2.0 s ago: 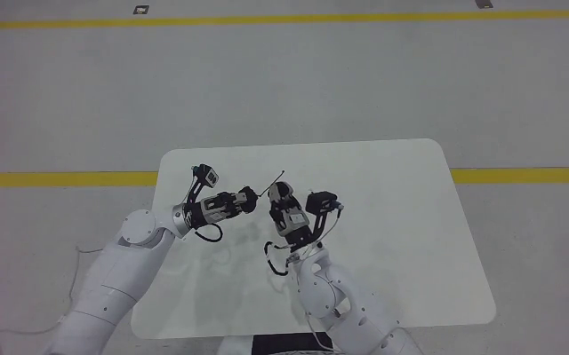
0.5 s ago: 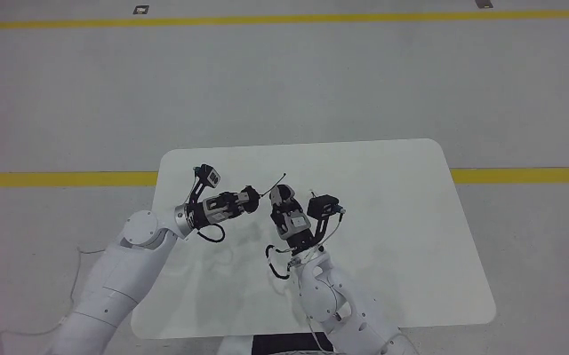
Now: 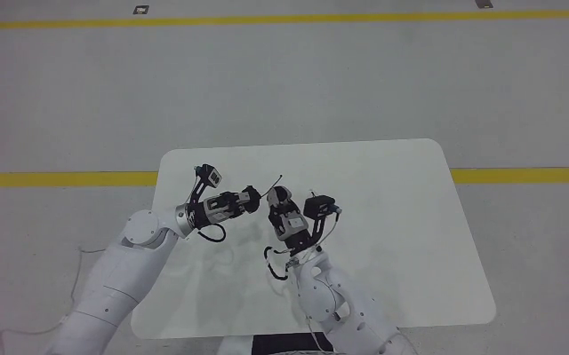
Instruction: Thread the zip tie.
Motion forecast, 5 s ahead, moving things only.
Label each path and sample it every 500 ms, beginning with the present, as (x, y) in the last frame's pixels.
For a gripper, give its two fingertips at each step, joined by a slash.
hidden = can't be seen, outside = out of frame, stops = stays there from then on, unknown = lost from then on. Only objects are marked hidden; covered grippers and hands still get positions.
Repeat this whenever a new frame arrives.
black zip tie: (271, 186) (272, 186) (270, 188) (269, 188) (269, 188) (269, 187) (268, 186) (268, 185) (260, 185) (255, 182) (251, 179)
black zip tie: (249, 199) (249, 199) (249, 199) (249, 199) (249, 199) (247, 198) (246, 198) (244, 197) (239, 196) (236, 194) (232, 193)
robot's left gripper: (260, 194)/(260, 194) (260, 194)/(259, 194) (260, 194)/(259, 194) (259, 194)/(259, 193) (259, 194)/(259, 194) (259, 194)/(259, 194) (258, 194)/(258, 194) (255, 192)/(255, 192) (250, 192)/(249, 192) (245, 192)/(245, 191) (241, 191)/(241, 190)
robot's right gripper: (270, 187)/(270, 187) (271, 187)/(271, 186) (271, 187)/(272, 187) (266, 190)/(266, 190) (267, 188)/(267, 188) (264, 190)/(264, 190) (262, 189)/(270, 188) (263, 191)/(286, 187) (266, 201)/(304, 191) (262, 206)/(307, 188) (253, 216)/(305, 187)

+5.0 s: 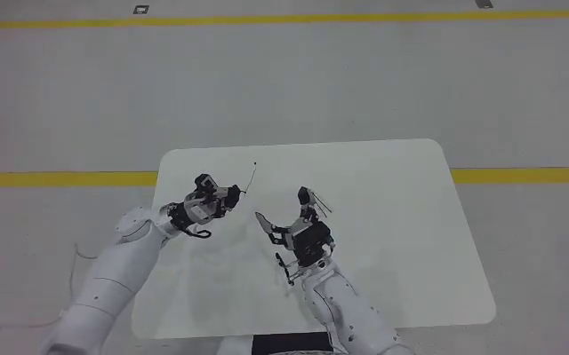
robot's right gripper: (253, 216)/(305, 187) (248, 216)/(299, 184) (246, 215)/(296, 180) (246, 214)/(291, 176) (243, 215)/(286, 178) (248, 199)/(262, 185) (247, 199)/(258, 188) (246, 201)/(257, 190) (246, 200)/(255, 191) (250, 195)/(252, 193) (249, 196)/(255, 190)

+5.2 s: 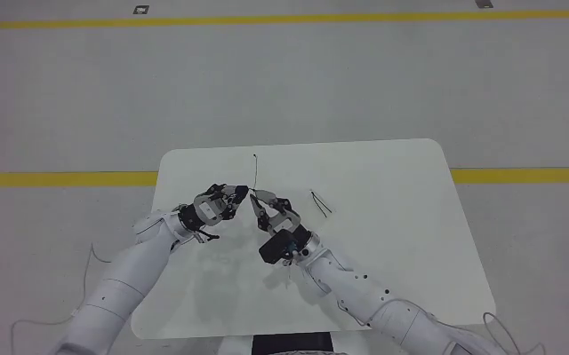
black zip tie: (256, 173) (257, 173) (253, 173) (248, 172) (247, 177) (251, 185) (265, 185) (269, 184) (265, 192) (255, 203) (249, 204)
robot's right gripper: (250, 194)/(255, 190) (251, 194)/(258, 188) (250, 193)/(257, 187) (254, 189)/(255, 188) (256, 189)/(256, 188) (267, 184)/(268, 183) (281, 180)/(281, 179) (286, 179)/(287, 179) (289, 178)/(289, 178) (296, 176)/(297, 176) (307, 175)/(315, 170)

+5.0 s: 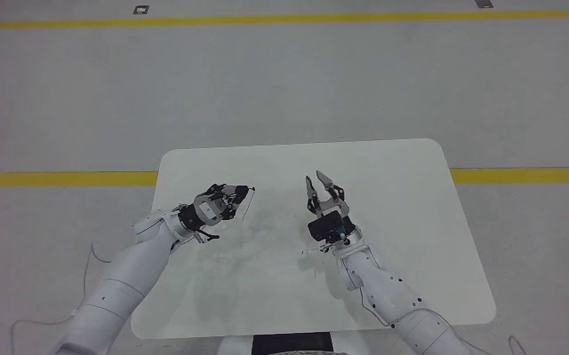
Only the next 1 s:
robot's right gripper: (307, 175)/(315, 170) (294, 186)/(346, 157) (321, 182)/(368, 149)

